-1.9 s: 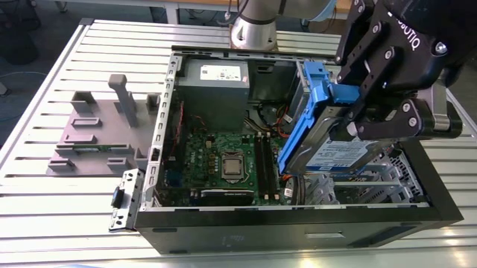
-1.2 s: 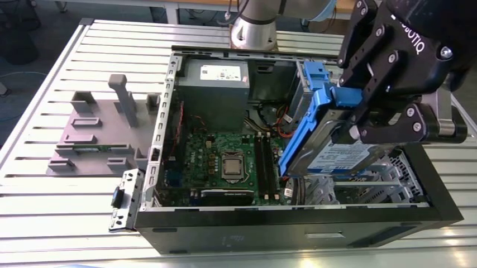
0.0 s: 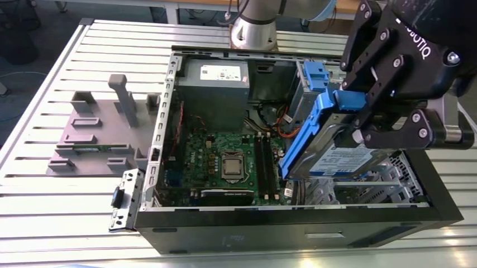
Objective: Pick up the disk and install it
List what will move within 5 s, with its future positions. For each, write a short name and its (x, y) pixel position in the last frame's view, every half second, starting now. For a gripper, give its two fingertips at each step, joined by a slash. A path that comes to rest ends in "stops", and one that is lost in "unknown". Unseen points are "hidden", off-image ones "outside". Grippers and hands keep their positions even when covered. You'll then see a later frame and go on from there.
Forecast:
hard disk in blue caddy: (349, 138) (353, 138) (357, 138) (362, 138) (366, 138) (369, 138) (371, 138) (374, 138) (376, 138) (379, 138) (381, 138)
gripper: (336, 117)/(342, 140) (339, 117)/(345, 140) (345, 117)/(352, 140) (350, 117)/(357, 140) (353, 117)/(360, 140) (356, 117)/(363, 140) (359, 118)/(366, 140) (362, 118)/(369, 140) (364, 118)/(372, 140) (367, 118)/(374, 141) (369, 118)/(376, 141)

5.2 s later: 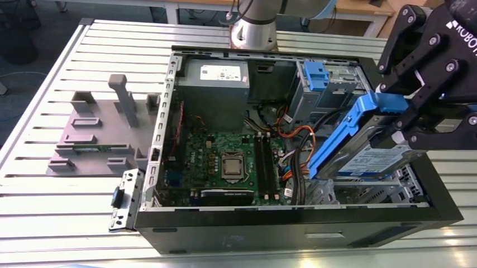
hard disk in blue caddy: (382, 138) (383, 138) (385, 138) (387, 138) (388, 138) (389, 138) (391, 138) (392, 138) (393, 138) stops
gripper: (370, 118)/(377, 141) (372, 118)/(379, 141) (373, 118)/(381, 141) (375, 118)/(383, 141) (377, 118)/(385, 141) (378, 118)/(386, 141) (379, 118)/(387, 141) (381, 118)/(389, 141) (382, 118)/(390, 141) (383, 119)/(392, 141) (386, 119)/(394, 141)

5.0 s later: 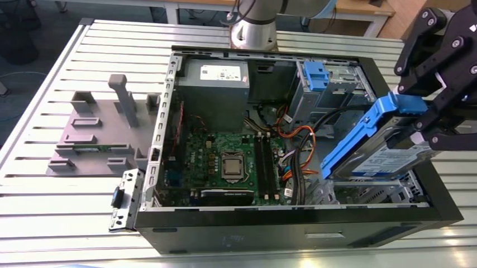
hard disk in blue caddy: (396, 138) (399, 138) (401, 137) (404, 136) (407, 138) (407, 139) (406, 141) stops
gripper: (386, 119)/(394, 141) (387, 117)/(395, 140) (390, 116)/(397, 138) (395, 117)/(403, 139) (399, 119)/(407, 141) (400, 121)/(407, 143) (398, 122)/(405, 144) stops

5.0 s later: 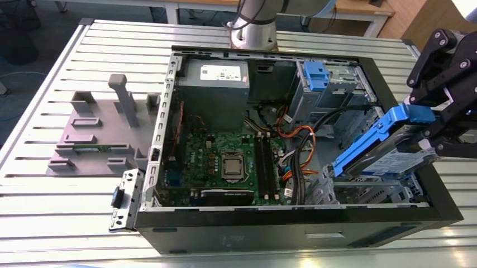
hard disk in blue caddy: (404, 142) (402, 143) (400, 144) (398, 145) (396, 147) (394, 148) (392, 150) (390, 152) (389, 153) stops
gripper: (396, 125)/(403, 145) (393, 125)/(400, 146) (391, 125)/(398, 145) (389, 127)/(396, 147) (387, 130)/(393, 150) (384, 133)/(390, 153) (382, 135)/(388, 155) (382, 136)/(388, 155) (377, 140)/(383, 160) stops

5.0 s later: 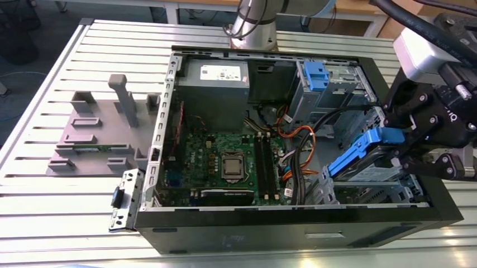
hard disk in blue caddy: (387, 155) (387, 155) (381, 159) (355, 179) (350, 182) stops
gripper: (375, 143)/(380, 162) (374, 143)/(380, 162) (374, 144)/(380, 163) (374, 141)/(381, 165) (374, 141)/(380, 165) (375, 148)/(378, 158) (376, 153)/(377, 153) stops

